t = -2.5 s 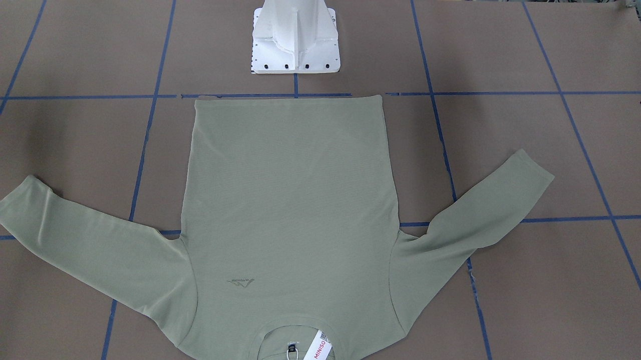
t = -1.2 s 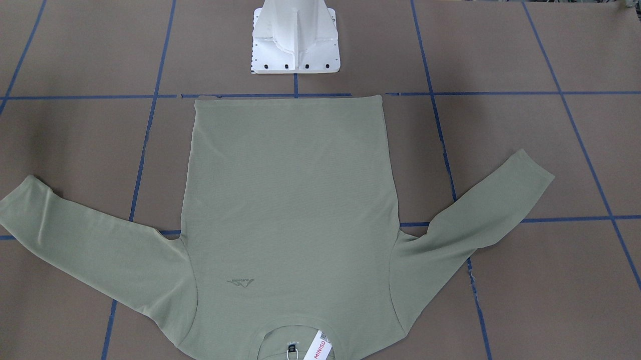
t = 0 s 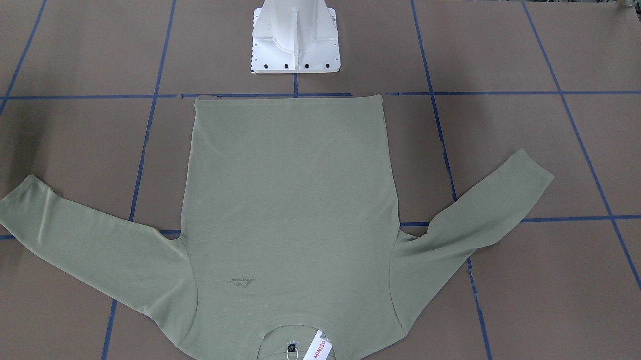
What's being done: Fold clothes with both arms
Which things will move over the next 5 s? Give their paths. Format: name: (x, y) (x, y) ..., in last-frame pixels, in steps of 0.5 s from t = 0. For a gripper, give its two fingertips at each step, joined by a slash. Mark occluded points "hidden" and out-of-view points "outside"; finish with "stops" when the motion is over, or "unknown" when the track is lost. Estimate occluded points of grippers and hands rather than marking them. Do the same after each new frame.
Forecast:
green long-sleeved shirt: (283, 235) (283, 235) (283, 235) (283, 235) (283, 235) (283, 235) (291, 235) (301, 234) (309, 234) (313, 233) (317, 232)
robot's left gripper: outside outside outside outside outside outside outside outside outside outside outside/(635, 115)
robot's right gripper: outside (3, 212)/outside (5, 211)/outside (9, 210)/outside (8, 210)/outside (6, 207)/(5, 207) (22, 191)/(21, 191) (136, 181)/(135, 181) (305, 190)/(304, 190) (400, 195)/(387, 194) (431, 189)/(391, 188)

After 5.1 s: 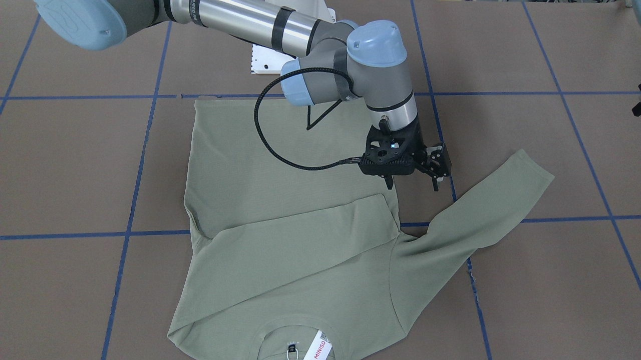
green long-sleeved shirt: (317, 232) (317, 232) (317, 232) (317, 232) (317, 232) (317, 232) (316, 232) (306, 233) (297, 233) (293, 233) (289, 231)
robot's left gripper: outside/(624, 124) (619, 172)/(586, 166) (593, 179)/(564, 175) (565, 176)/(541, 172) (556, 175)/(536, 172) (547, 175)/(539, 174) (529, 170)/(528, 169) (461, 163)/(461, 162) (317, 176)/(316, 175) (194, 196)/(192, 196) (186, 207)/(168, 206)
robot's right gripper: (425, 188)/(383, 186) (296, 188)/(260, 181) (175, 179)/(142, 175) (137, 177)/(104, 175) (136, 177)/(102, 174) (136, 176)/(103, 174) (130, 176)/(98, 174) (80, 180)/(46, 178) (31, 179)/outside (15, 175)/outside (11, 174)/outside

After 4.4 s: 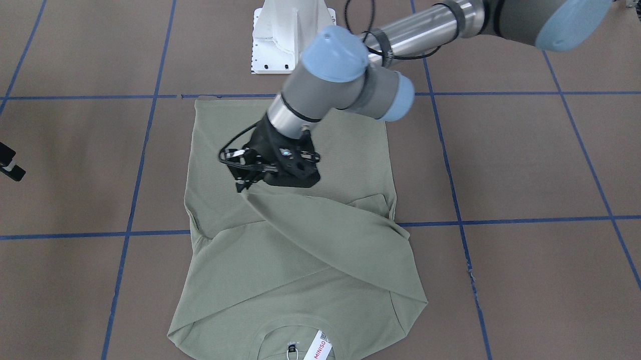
robot's left gripper: (203, 194)/(202, 193) (183, 207)/(172, 207) (201, 188)/(159, 184) (274, 155)/(240, 149) (329, 130)/(298, 122) (340, 132)/(309, 124) stops
robot's right gripper: (17, 175)/outside (11, 174)/outside (32, 172)/outside (127, 147)/(95, 143) (205, 103)/(178, 97) (215, 86)/(193, 78) (211, 92)/(192, 83) (204, 101)/(187, 92) (208, 106)/(191, 97) (203, 107)/(193, 101) (197, 104)/(196, 104)

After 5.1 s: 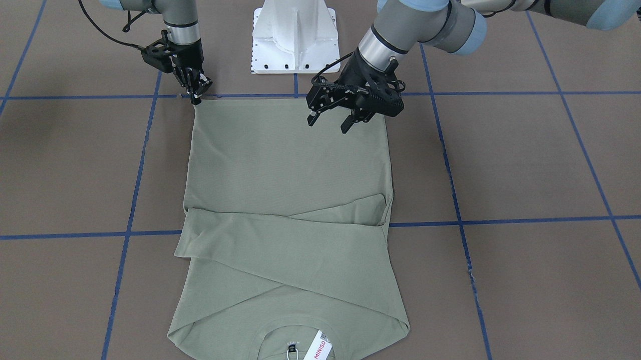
robot's left gripper: (341, 132)/(310, 124) (351, 121)/(322, 120) (355, 98)/(329, 102) (368, 89)/(343, 97) (381, 89)/(358, 98) (383, 89)/(362, 97) (383, 90)/(363, 98) (383, 92)/(364, 99) (383, 95)/(366, 101) (382, 96)/(369, 102) (376, 100)/(376, 100)

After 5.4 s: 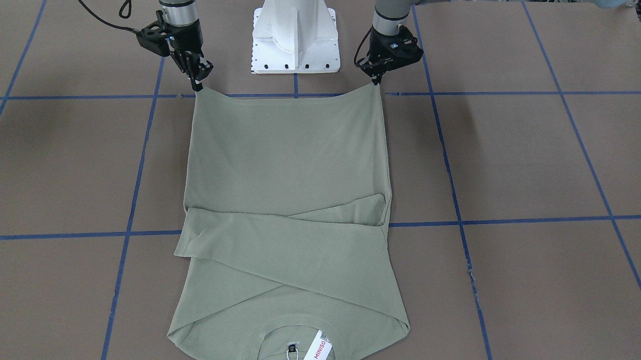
green long-sleeved shirt: (289, 229) (291, 198) (291, 193) (292, 211) (293, 233) (296, 241) stops
robot's left gripper: (375, 83)/(375, 84) (368, 43)/(367, 43) (367, 43)/(366, 43) (384, 101)/(384, 101) (413, 187)/(412, 188) (429, 252)/(428, 252) (424, 267)/(423, 267) (425, 270)/(423, 271) (441, 264)/(423, 268) (439, 258)/(421, 261) (440, 256)/(422, 259)
robot's right gripper: (199, 89)/(198, 89) (202, 56)/(201, 56) (197, 59)/(197, 59) (192, 116)/(191, 116) (174, 204)/(173, 204) (172, 264)/(171, 263) (171, 273)/(170, 272) (170, 274)/(168, 274) (186, 258)/(165, 250) (201, 189)/(180, 179) (207, 173)/(190, 162)

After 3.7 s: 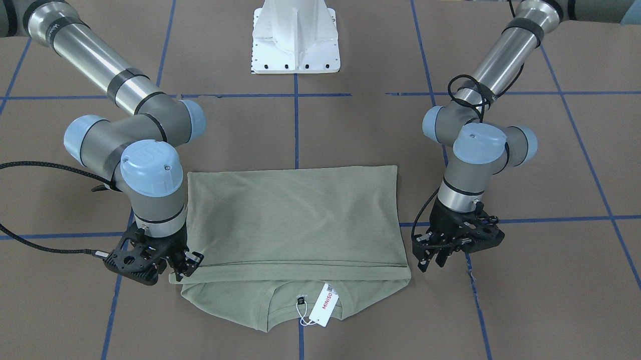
green long-sleeved shirt: (293, 243) (293, 243) (293, 243) (293, 243) (293, 243) (293, 241) (276, 212) (255, 175) (249, 158) (243, 143) (244, 143)
robot's left gripper: (435, 267)/(424, 270) (440, 262)/(422, 265) (439, 257)/(421, 260) (440, 256)/(422, 259) (441, 256)/(423, 259) (443, 256)/(425, 259) (434, 244)/(416, 246) (422, 198)/(403, 198) (387, 165)/(368, 167) (366, 149)/(348, 155) (360, 144)/(342, 150)
robot's right gripper: (178, 275)/(166, 270) (193, 221)/(171, 212) (207, 175)/(188, 164) (205, 176)/(188, 165) (199, 174)/(194, 171) (196, 168)/(196, 168) (197, 118)/(197, 118) (213, 46)/(213, 46) (222, 38)/(206, 30) (213, 86)/(186, 72) (199, 104)/(171, 89)

